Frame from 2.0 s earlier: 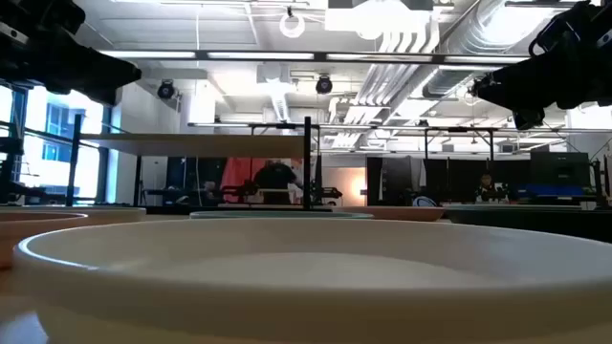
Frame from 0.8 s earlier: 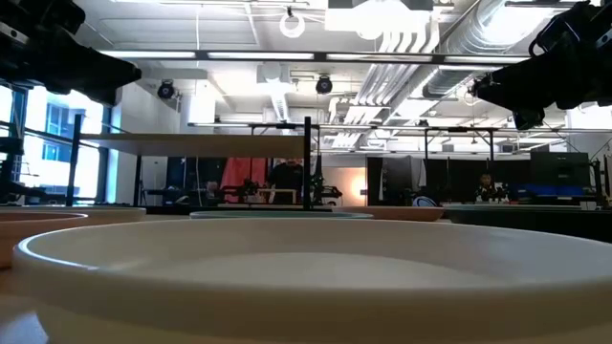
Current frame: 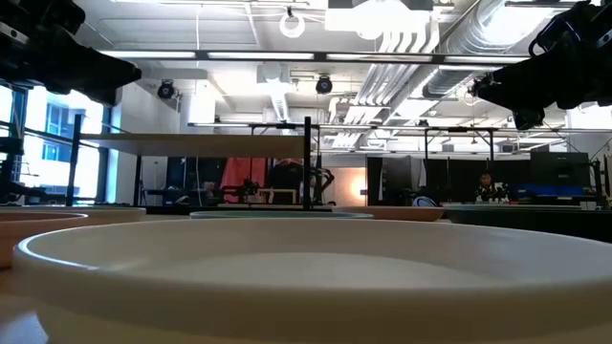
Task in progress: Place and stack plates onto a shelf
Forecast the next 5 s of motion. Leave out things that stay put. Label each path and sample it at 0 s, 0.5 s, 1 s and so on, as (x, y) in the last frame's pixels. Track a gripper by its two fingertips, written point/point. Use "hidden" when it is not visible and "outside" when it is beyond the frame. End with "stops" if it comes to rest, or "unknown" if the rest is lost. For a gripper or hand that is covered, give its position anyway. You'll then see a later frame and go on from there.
robot's left gripper: (139, 74)/(134, 70) (143, 76)/(138, 73) (144, 78)/(140, 72) (145, 69)/(142, 60) (146, 55)/(143, 46) (150, 48)/(147, 38) (154, 46)/(153, 37) (150, 1)/outside outside (193, 2)/outside (208, 18)/(209, 13)
robot's right gripper: (490, 80)/(478, 93) (490, 80)/(478, 93) (490, 80)/(478, 93) (489, 80)/(478, 93) (487, 76)/(478, 95) (484, 72)/(476, 91) (484, 4)/(478, 22) outside outside outside (403, 32)/(405, 38)

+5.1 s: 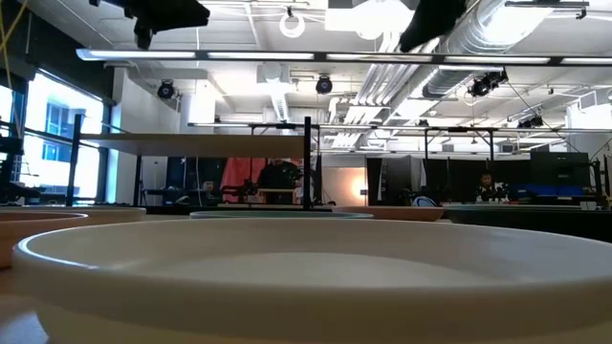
pink plate: (388, 214) (388, 214) (388, 214) (388, 214) (388, 214) (388, 214) (388, 213) (388, 206) (392, 188) (385, 153) (370, 107)
robot's left gripper: (209, 22)/(211, 16) (209, 29)/(211, 24) (209, 29)/(211, 24) (209, 30)/(210, 24) (209, 30)/(210, 24) (209, 30)/(210, 25) (209, 30)/(210, 25) (207, 36)/(209, 31) stops
robot's right gripper: (398, 50)/(399, 55) (388, 124)/(387, 126) (385, 170)/(385, 170) (389, 205)/(389, 201) (390, 217)/(390, 211) (392, 227)/(391, 222) (390, 224)/(390, 224) (381, 207)/(381, 207) (380, 181)/(380, 181) (375, 143)/(375, 143) (351, 94)/(351, 94)

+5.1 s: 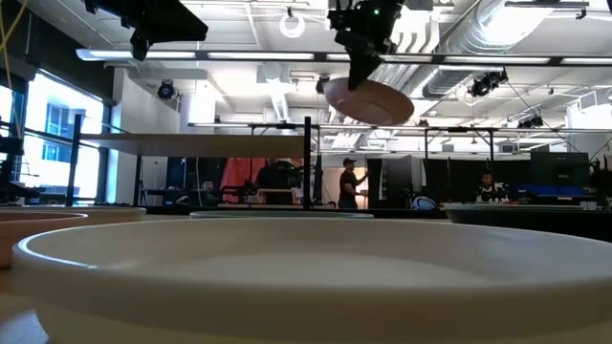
pink plate: (368, 101) (322, 57) (273, 46) (256, 75) (254, 96) (255, 112) (255, 123) (255, 127) stops
robot's right gripper: (349, 89)/(349, 89) (309, 48)/(309, 48) (270, 40)/(270, 40) (259, 71)/(259, 71) (256, 107)/(256, 107) (258, 117)/(258, 117) (261, 121)/(261, 121) (261, 122)/(261, 121) (258, 108)/(257, 105) (294, 71)/(294, 72) (339, 49)/(344, 54)

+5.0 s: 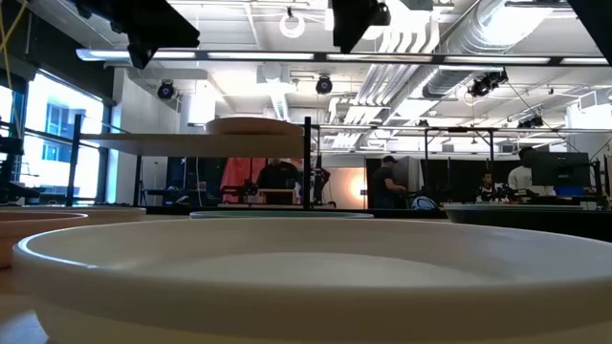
black plate: (553, 226) (553, 226) (553, 226) (553, 226) (553, 226) (554, 223) (556, 219) (535, 183) (482, 131) (438, 107) (399, 85)
robot's left gripper: (199, 43)/(199, 37) (182, 61)/(180, 54) (200, 67)/(198, 60) (200, 66)/(197, 60) (200, 67)/(197, 60) (200, 67)/(197, 60) (201, 67)/(198, 61) (201, 69)/(198, 62) (200, 72)/(198, 65) (194, 89)/(194, 81) (194, 93)/(200, 77)
robot's right gripper: (339, 47)/(344, 52) (340, 16)/(349, 22) (378, 26)/(390, 32) (468, 122)/(480, 120) (504, 205)/(514, 199) (526, 234)/(535, 227) (534, 236)/(534, 235) (476, 173)/(476, 173) (428, 100)/(428, 100) (394, 87)/(394, 87) (388, 80)/(388, 80)

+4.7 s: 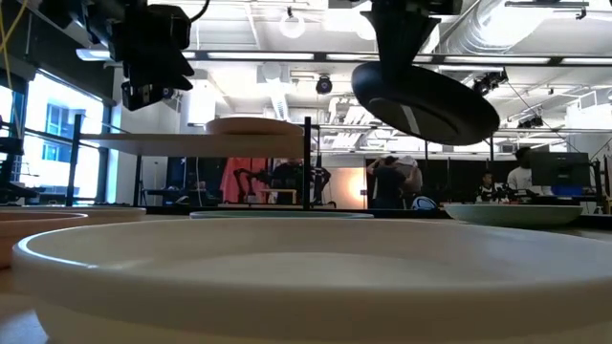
black plate: (426, 103) (382, 74) (356, 54) (331, 33) (305, 13) (307, 21) (308, 25) (306, 26) (300, 25) (293, 27) (285, 41)
robot's left gripper: (192, 88)/(193, 78) (205, 80)/(210, 64) (228, 19)/(230, 5) (214, 11)/outside (225, 44)/(231, 34) (230, 45)/(236, 34) (236, 60)/(242, 50) (243, 61)/(248, 53) (245, 60)/(246, 59) (239, 69)/(239, 68) (237, 71)/(237, 71)
robot's right gripper: (392, 86)/(392, 86) (367, 52)/(367, 52) outside outside outside outside outside (355, 1)/(355, 1) (353, 1)/(353, 1) outside outside

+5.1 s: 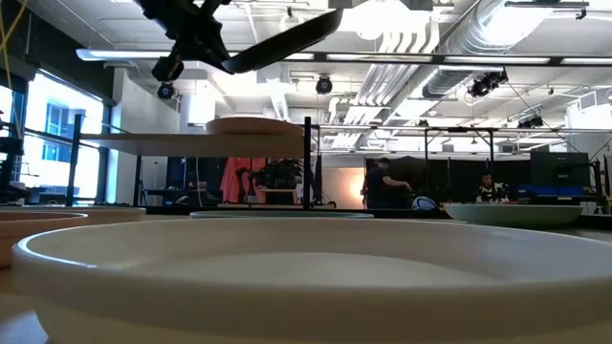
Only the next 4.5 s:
black plate: (284, 44) (272, 36) (261, 29) (253, 65) (251, 99) (255, 113) (253, 117) stops
robot's left gripper: (235, 73)/(235, 72) (231, 64)/(231, 64) (225, 54)/(225, 53) (214, 73)/(214, 73) (210, 106)/(211, 106) (213, 118)/(213, 118) (208, 120)/(209, 119) (209, 119)/(209, 119) (209, 120)/(213, 118) (220, 107)/(223, 105)
robot's right gripper: outside outside outside outside (341, 1)/(342, 2) (342, 16)/(343, 15) (343, 21)/(343, 20) (343, 24)/(343, 23) stops

